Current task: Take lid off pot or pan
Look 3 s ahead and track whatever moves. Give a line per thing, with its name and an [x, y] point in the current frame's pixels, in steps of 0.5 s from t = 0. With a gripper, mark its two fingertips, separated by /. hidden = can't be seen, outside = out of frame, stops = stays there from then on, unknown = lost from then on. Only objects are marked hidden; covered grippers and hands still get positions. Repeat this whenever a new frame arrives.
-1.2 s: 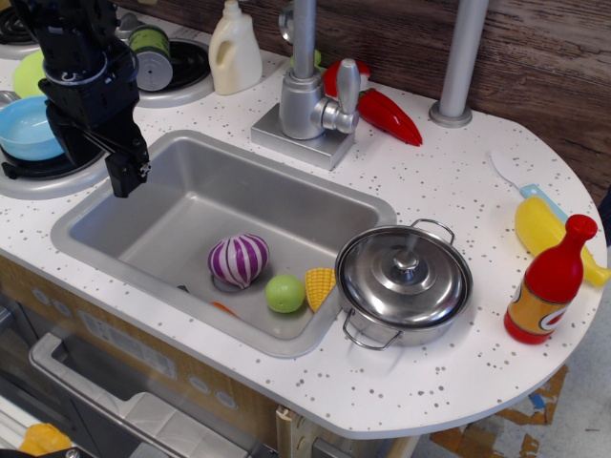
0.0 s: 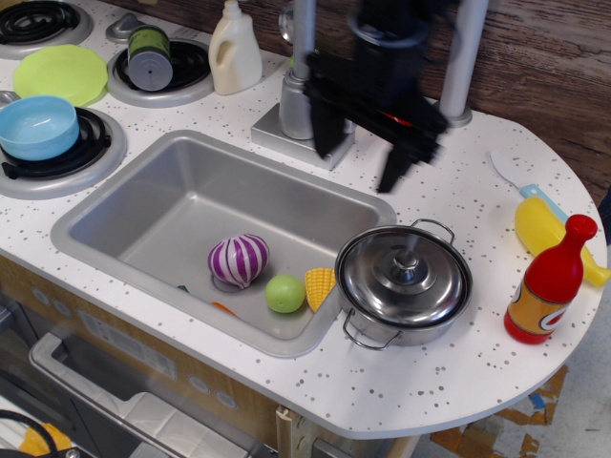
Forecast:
steel pot lid: [404, 276] [404, 276] [403, 273] [402, 266] [401, 259] [399, 205] [409, 159]
black robot gripper: [324, 156]/[385, 191] [356, 204]/[421, 234] [377, 236]/[438, 260] [383, 240]/[429, 258] [388, 245]/[420, 256] [389, 196]/[412, 204] [399, 151]/[419, 158]

